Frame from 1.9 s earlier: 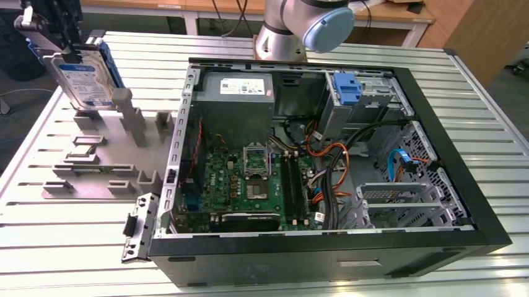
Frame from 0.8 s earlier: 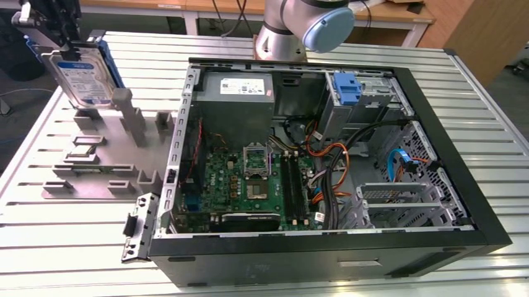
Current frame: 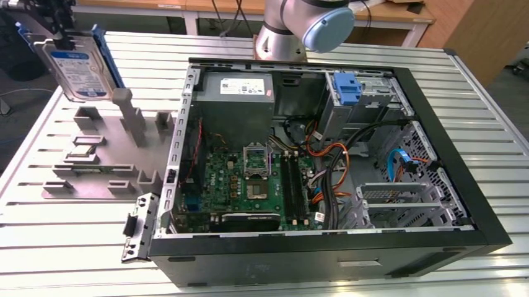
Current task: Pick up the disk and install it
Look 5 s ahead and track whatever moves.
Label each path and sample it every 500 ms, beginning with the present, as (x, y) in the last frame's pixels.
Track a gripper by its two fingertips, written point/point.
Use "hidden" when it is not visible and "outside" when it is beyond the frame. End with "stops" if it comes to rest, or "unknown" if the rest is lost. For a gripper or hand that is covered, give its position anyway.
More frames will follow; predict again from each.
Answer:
hard disk in blue caddy: (79, 66) (74, 58) (69, 50) (65, 42) (60, 32) (56, 23) (53, 17) (52, 16) (52, 15) (54, 14) (59, 14)
gripper: (74, 41)/(69, 50) (69, 31)/(63, 40) (64, 21)/(58, 30) (59, 11)/(52, 20) outside/(44, 7) outside outside outside outside outside outside

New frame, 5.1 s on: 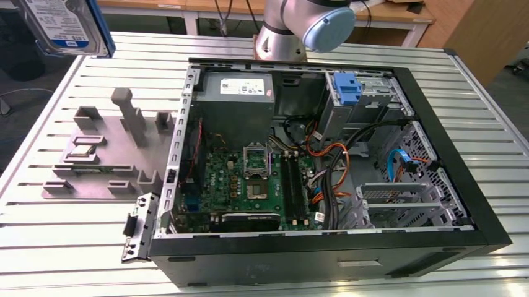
hard disk in blue caddy: (60, 14) (64, 15) (68, 15) (69, 16) (69, 17) (68, 19) (68, 22) (68, 23) (71, 23) (75, 23) (82, 23)

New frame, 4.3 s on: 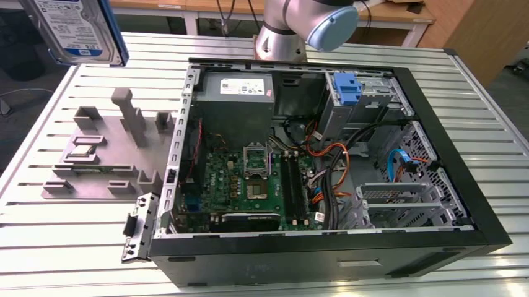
hard disk in blue caddy: (73, 23) (80, 23) (87, 24) (93, 24) (98, 24) (100, 24) (103, 24) (105, 24) (112, 24) (120, 24) (128, 25)

